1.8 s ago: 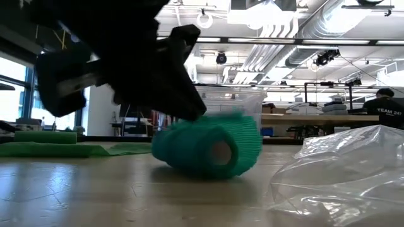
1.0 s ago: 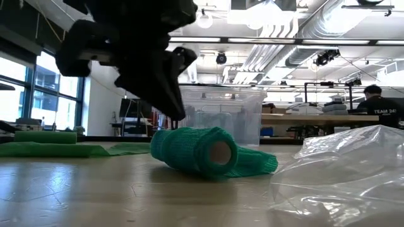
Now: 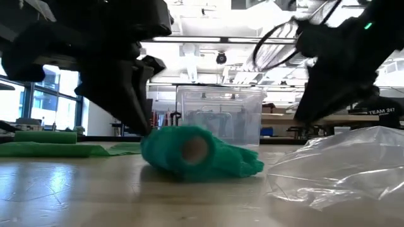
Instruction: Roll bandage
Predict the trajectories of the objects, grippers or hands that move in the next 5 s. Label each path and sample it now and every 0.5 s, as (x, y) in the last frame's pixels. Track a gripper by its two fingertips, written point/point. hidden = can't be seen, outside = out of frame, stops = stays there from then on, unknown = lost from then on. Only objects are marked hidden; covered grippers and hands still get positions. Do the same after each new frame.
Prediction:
teal bandage roll: (196, 153) (196, 155) (197, 154) (178, 148) (185, 153) (192, 155) (231, 150) (258, 141) (260, 136) (261, 132) (265, 131)
robot's left gripper: (153, 131)/(151, 132) (138, 120)/(137, 120) (147, 142)/(147, 142) (148, 159)/(148, 159) (143, 162)/(143, 162) (141, 162)/(141, 162) (133, 149)/(133, 149) (200, 113)/(200, 113) (239, 135)/(239, 135) (234, 103)/(234, 103) (252, 140)/(252, 140)
robot's right gripper: (296, 125)/(302, 128) (253, 98)/(253, 108) (261, 166)/(267, 164) (234, 144)/(240, 150) (213, 164)/(224, 171) (219, 194)/(223, 196) (275, 147)/(275, 147) (274, 105)/(274, 105) (267, 106)/(267, 106) (261, 104)/(261, 104) (265, 105)/(265, 105)

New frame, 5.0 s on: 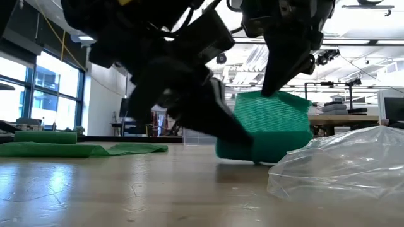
teal bandage roll: (265, 131) (273, 129) (265, 132) (258, 134) (247, 139) (226, 151) (226, 151) (225, 151) (220, 151) (211, 152) (247, 172)
clear plastic bag: (345, 167) (345, 167) (345, 167) (345, 167) (345, 167) (346, 168) (346, 168) (346, 168) (347, 170) (347, 168) (367, 166)
robot's left gripper: (252, 140)/(252, 140) (262, 124)/(262, 124) (220, 128)/(220, 128) (174, 84)/(174, 84) (163, 67)/(163, 67) (145, 50)/(145, 50) (173, 61)/(173, 60) (192, 156)/(192, 156) (188, 172)/(188, 173) (144, 194)/(143, 195) (171, 154)/(170, 154)
robot's right gripper: (265, 105)/(265, 105) (262, 103)/(262, 103) (259, 113)/(259, 113) (231, 103)/(231, 103) (213, 111)/(213, 111) (186, 70)/(190, 90) (276, 107)/(275, 108) (273, 158)/(271, 150) (259, 159)/(260, 154) (268, 154)/(268, 154) (266, 139)/(266, 139)

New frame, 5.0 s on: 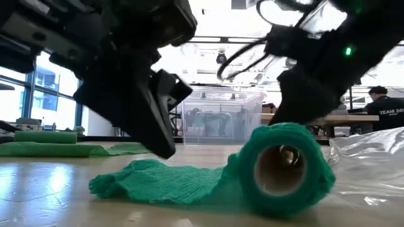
teal bandage roll: (247, 172) (229, 167) (179, 149) (178, 148) (178, 148) (174, 143) (189, 117) (197, 138) (196, 144) (198, 135) (197, 100)
robot's left gripper: (171, 154)/(170, 154) (165, 166)/(165, 166) (173, 131)/(173, 132) (155, 113)/(152, 115) (116, 128)/(107, 129) (158, 148)/(154, 153) (149, 124)/(146, 132) (134, 143)/(127, 153) (150, 141)/(147, 140) (166, 150)/(166, 147) (176, 48)/(176, 48)
robot's right gripper: (266, 139)/(266, 139) (291, 150)/(286, 152) (255, 159)/(248, 160) (247, 171)/(244, 170) (224, 154)/(223, 154) (210, 167)/(210, 167) (202, 109)/(202, 109) (235, 143)/(235, 143) (235, 143)/(235, 143) (233, 142)/(233, 142) (270, 117)/(270, 117)

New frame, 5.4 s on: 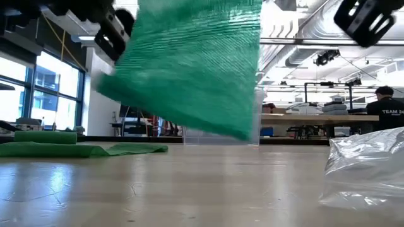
teal bandage roll: (193, 41) (220, 144) (223, 145) (222, 146) (230, 126) (230, 129) (228, 130) (227, 128) (230, 129) (227, 131) (224, 126)
robot's left gripper: outside (206, 127)/(206, 127) (206, 136)/(206, 135) (206, 135)/(206, 135) (204, 140)/(204, 139) (191, 149)/(189, 145) (186, 143)/(178, 135) (195, 146)/(181, 130) (191, 148)/(172, 130) (192, 147)/(174, 130) (190, 148)/(176, 136)
robot's right gripper: (323, 2)/(322, 2) (277, 90)/(277, 93) (227, 157)/(226, 157) (217, 184)/(217, 184) (241, 114)/(240, 114) (231, 106)/(231, 106) (218, 98)/(218, 98) (228, 96)/(228, 96) (237, 101)/(237, 101) (219, 102)/(219, 102) (209, 99)/(209, 99)

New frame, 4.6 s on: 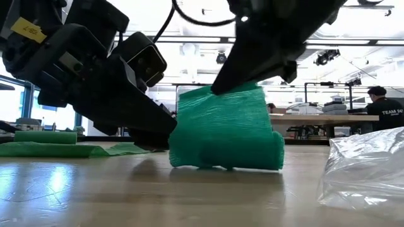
teal bandage roll: (226, 132) (224, 124) (225, 119) (224, 117) (225, 129) (217, 142) (206, 141) (204, 127) (208, 113) (216, 99) (224, 85)
robot's left gripper: (191, 147)/(173, 131) (190, 150)/(175, 138) (187, 154)/(171, 144) (185, 156)/(168, 146) (180, 160)/(168, 154) (169, 159)/(168, 159) (147, 157)/(146, 156) (153, 139)/(152, 138) (146, 76)/(145, 75) (172, 89)/(172, 88) (172, 81)/(172, 80)
robot's right gripper: (215, 102)/(215, 102) (206, 89)/(206, 89) (213, 62)/(213, 62) (212, 54)/(212, 54) (231, 106)/(231, 106) (219, 122)/(219, 122) (209, 128)/(209, 128) (224, 147)/(231, 147) (249, 78)/(256, 85) (232, 38)/(234, 59) (246, 100)/(257, 105)

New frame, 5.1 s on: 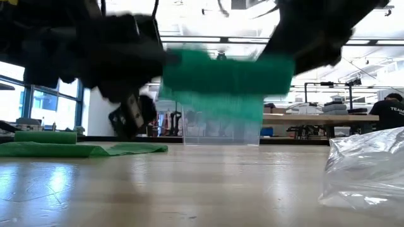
teal bandage roll: (226, 82) hidden hidden hidden hidden (222, 3) (207, 67) (203, 97) (203, 114) (203, 129) (205, 130)
robot's left gripper: (177, 58)/(177, 57) outside outside outside outside (196, 14)/(196, 13) (178, 107)/(178, 106) (174, 124)/(174, 123) (173, 137)/(173, 137) (172, 153)/(172, 153) (172, 157)/(172, 157)
robot's right gripper: (257, 83)/(266, 89) (278, 4)/(279, 21) outside outside outside outside (228, 68)/(228, 68) (207, 113)/(207, 113) (204, 128)/(204, 128) (229, 159)/(238, 164) (203, 106)/(207, 112)

